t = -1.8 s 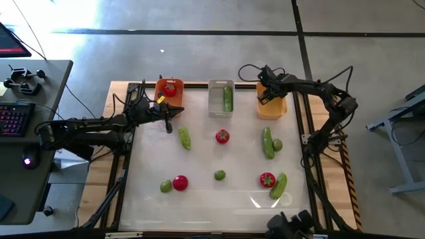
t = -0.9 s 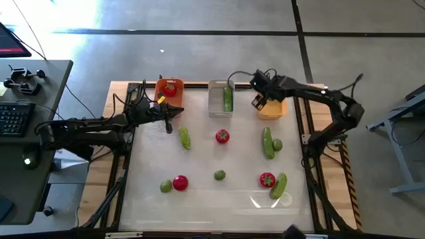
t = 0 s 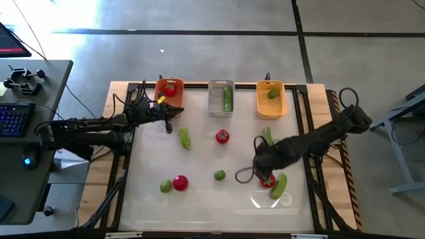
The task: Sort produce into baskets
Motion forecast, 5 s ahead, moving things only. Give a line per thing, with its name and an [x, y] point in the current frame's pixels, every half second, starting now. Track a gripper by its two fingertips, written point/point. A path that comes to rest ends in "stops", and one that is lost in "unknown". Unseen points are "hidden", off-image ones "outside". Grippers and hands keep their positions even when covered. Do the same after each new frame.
red tomato with green stem: [268, 180] hidden hidden hidden hidden hidden [200, 118] [179, 104] [173, 94] [174, 97] [174, 101]
robot's left gripper: [184, 109]/[184, 109] [184, 109]/[184, 109] [184, 109]/[184, 109] [184, 109]/[184, 109] [181, 109]/[181, 109] [179, 108]/[179, 108] [166, 99]/[166, 99] [148, 87]/[148, 87] stops
robot's right gripper: [264, 170]/[271, 162] [265, 185]/[273, 173] [265, 185]/[271, 171] [266, 186]/[270, 173] [263, 181]/[266, 170] [228, 151]/[230, 140] [199, 122]/[202, 111] [176, 108]/[180, 98] [173, 99]/[178, 90] [174, 102]/[179, 95] [173, 105]/[177, 97]

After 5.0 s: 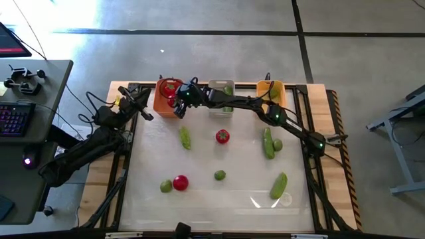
robot's left gripper: [151, 89]/[151, 89] [151, 89]/[151, 89] [151, 89]/[151, 89] [151, 89]/[151, 89] [151, 89]/[151, 89] [152, 89]/[152, 89] [152, 90]/[152, 90] [152, 90]/[152, 90] [157, 95]/[157, 95] [169, 116]/[169, 116] [175, 124]/[175, 124]
robot's right gripper: [173, 105]/[177, 97] [172, 105]/[177, 97] [172, 106]/[178, 96] [173, 106]/[179, 96] [173, 101]/[173, 101] [172, 112]/[172, 112] [175, 116]/[175, 116] [179, 118]/[179, 118] [203, 116]/[203, 116] [219, 113]/[219, 113] [218, 113]/[218, 113]

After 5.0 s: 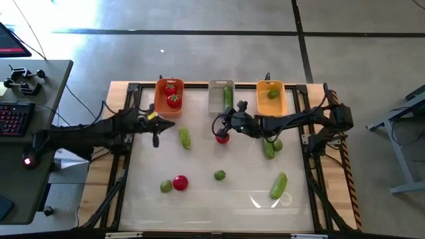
robot's left gripper: [175, 124]/[175, 124] [179, 132]/[179, 132] [179, 141]/[179, 141] [163, 161]/[163, 161] [162, 179]/[162, 183] [162, 181]/[164, 192] [162, 182]/[164, 192] [159, 186]/[160, 188] [158, 184]/[159, 190] [162, 176]/[166, 186] [165, 174]/[169, 183]
robot's right gripper: [218, 113]/[218, 113] [221, 113]/[221, 113] [217, 122]/[217, 122] [219, 134]/[219, 134] [220, 137]/[220, 137] [221, 130]/[221, 130] [221, 129]/[221, 128] [219, 133]/[219, 133] stops

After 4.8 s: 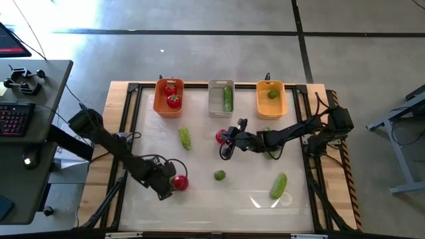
green lime: hidden hidden hidden hidden [181, 173] [189, 176] [191, 174] [193, 172] [200, 164] hidden hidden
robot's left gripper: [164, 175]/[168, 184] [165, 171]/[170, 182] [165, 169]/[170, 179] [166, 168]/[167, 174] [179, 173]/[179, 178] [189, 176]/[187, 181] [191, 178]/[190, 182] [195, 175]/[193, 182] [197, 160]/[195, 172] [198, 144]/[198, 157] [199, 132]/[200, 144]
robot's right gripper: [219, 134]/[219, 134] [219, 134]/[219, 134] [219, 134]/[219, 134] [215, 140]/[215, 140] [207, 169]/[207, 164] [197, 182]/[195, 170] [194, 183]/[193, 173] [195, 181]/[194, 175] [201, 171]/[201, 165] [223, 129]/[225, 125] [257, 96]/[260, 92]

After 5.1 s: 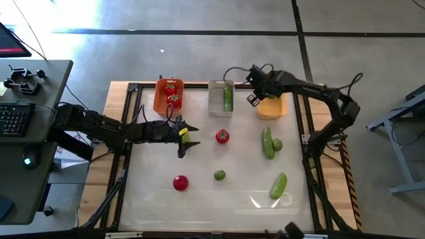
curved green cucumber: [268, 143] [268, 143] [268, 143] [268, 143] [268, 143] [268, 143] [268, 143] [268, 146] [246, 135] [218, 102] [217, 93]
robot's left gripper: [199, 130]/[200, 142] [199, 125]/[201, 136] [199, 121]/[201, 132] [196, 110]/[199, 118] [197, 112]/[197, 113] [197, 113]/[197, 113] [192, 109]/[192, 109] [192, 109]/[192, 109] [190, 106]/[190, 106] [186, 104]/[186, 104] [186, 104]/[186, 104]
robot's right gripper: [259, 93]/[262, 90] [260, 92]/[263, 90] [261, 92]/[266, 89] [258, 92]/[266, 87] [252, 112]/[254, 111] [256, 134]/[262, 131] [262, 136]/[271, 134] [261, 143]/[270, 140] [246, 135]/[250, 133] [214, 96]/[218, 95] [213, 87]/[217, 87]

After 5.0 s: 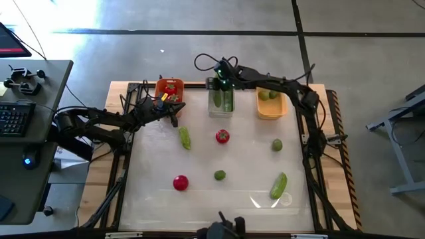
curved green cucumber: [217, 92] [220, 97] [220, 99] [218, 99] [219, 99] [223, 99] [227, 100] stops
gray basket: [221, 98] [221, 98] [221, 98] [221, 98] [222, 98] [225, 99] [228, 99] stops
straight green cucumber: [228, 99] [228, 99] [228, 99] [228, 99] [229, 99] [232, 99] [235, 99] stops
robot's left gripper: [186, 104]/[186, 104] [186, 104]/[186, 104] [186, 104]/[186, 104] [186, 104]/[186, 104] [185, 103]/[185, 103] [184, 102]/[184, 102] [186, 99]/[186, 99] [177, 93]/[177, 93] [177, 92]/[177, 92] [171, 90]/[171, 90] [170, 85]/[170, 85]
robot's right gripper: [213, 86]/[217, 86] [216, 91]/[221, 91] [215, 95]/[222, 95] [215, 92]/[219, 90] [212, 101]/[212, 101] [223, 100]/[223, 100] [224, 89]/[224, 89] [217, 83]/[217, 83] stops

